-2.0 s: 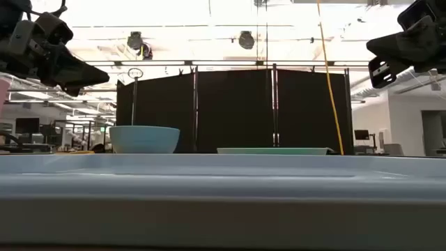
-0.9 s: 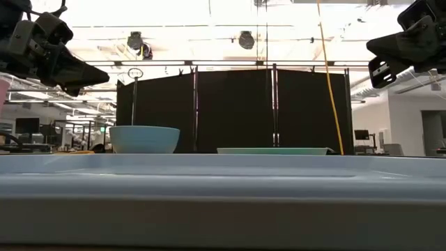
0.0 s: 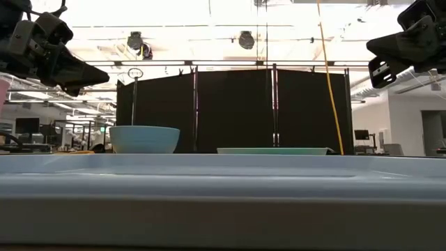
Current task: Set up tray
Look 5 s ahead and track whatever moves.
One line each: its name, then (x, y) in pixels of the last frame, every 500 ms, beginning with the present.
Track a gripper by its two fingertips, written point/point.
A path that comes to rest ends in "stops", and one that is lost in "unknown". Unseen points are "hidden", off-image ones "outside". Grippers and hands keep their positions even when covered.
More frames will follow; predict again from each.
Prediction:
robot's right gripper: (373, 63)/(373, 63) (372, 63)/(372, 63) (374, 15)/(374, 15) (353, 38)/(353, 38) (277, 15)/(277, 15) (294, 118)/(292, 116) (311, 144)/(304, 138) (310, 149)/(304, 144) (308, 156)/(303, 150) stops

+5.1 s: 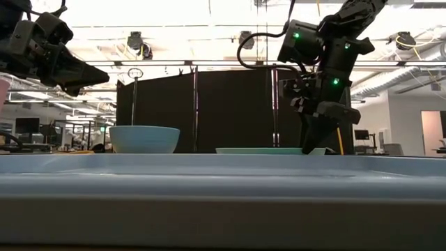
teal plate: (270, 154) (271, 154) (291, 146) (292, 137) (261, 100) (243, 92) (237, 100) (236, 120) (236, 130) (235, 132) (239, 134)
robot's right gripper: (305, 156)/(302, 153) (307, 168)/(305, 167) (304, 151)/(304, 150) (304, 141)/(304, 140) (280, 101)/(280, 101) (275, 97)/(275, 97) (284, 104)/(284, 104) (314, 142)/(314, 142) (341, 161)/(341, 161) (369, 177)/(369, 177) (383, 178)/(382, 178)

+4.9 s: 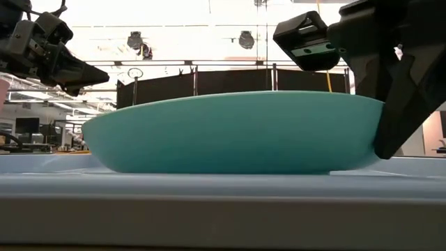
teal plate: (238, 133) (241, 135) (244, 137) (242, 145) (240, 151) stops
robot's right gripper: (380, 177)/(380, 177) (383, 178)/(382, 178) (396, 183)/(380, 179) (385, 179)/(364, 174) (381, 163)/(357, 159) (345, 122)/(327, 119) (255, 57)/(248, 55) (210, 77)/(207, 74) (197, 83)/(195, 81) (185, 82)/(183, 80) (160, 113)/(158, 111)

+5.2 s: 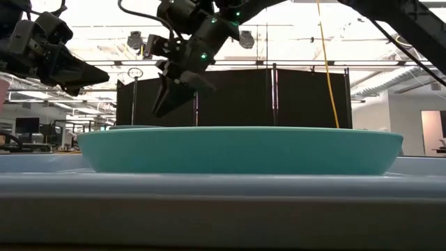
blue ribbed bowl: (144, 142) (144, 142) (144, 142) (145, 142) (148, 141) (156, 141) (164, 135) (171, 111) (178, 88) (186, 81) (195, 74)
robot's right gripper: (158, 118)/(157, 116) (168, 122)/(167, 121) (168, 123)/(166, 122) (166, 126)/(165, 124) (167, 145)/(166, 143) (167, 143)/(166, 142) (173, 134)/(173, 134) (189, 107)/(189, 107) (194, 83)/(194, 83) (203, 67)/(203, 67) (217, 47)/(217, 47)

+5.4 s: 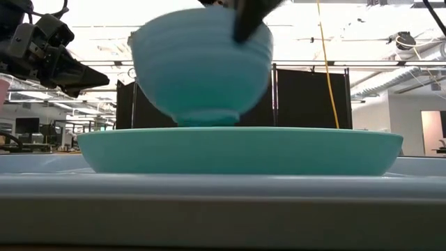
blue ribbed bowl: (201, 68) (214, 87) (224, 99) (232, 101) (239, 104) (242, 104) (240, 104) (237, 107) stops
robot's right gripper: (237, 55)/(237, 55) (252, 84)/(252, 84) (264, 96)/(264, 96) (267, 100)/(267, 100) (286, 108)/(286, 108) (288, 106)/(287, 107) (290, 105)/(286, 107) (288, 102)/(277, 106) (290, 85)/(266, 96) (266, 27)/(246, 44) (177, 18)/(176, 24)

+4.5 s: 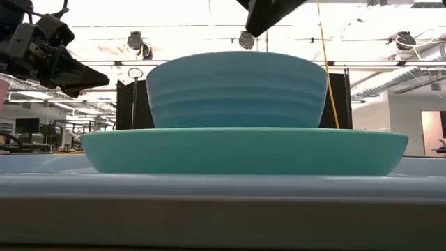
robot's right gripper: (266, 27)/(246, 44) (177, 18)/(176, 24) outside outside outside outside (91, 0)/(93, 2) (48, 51)/(48, 48) outside outside outside

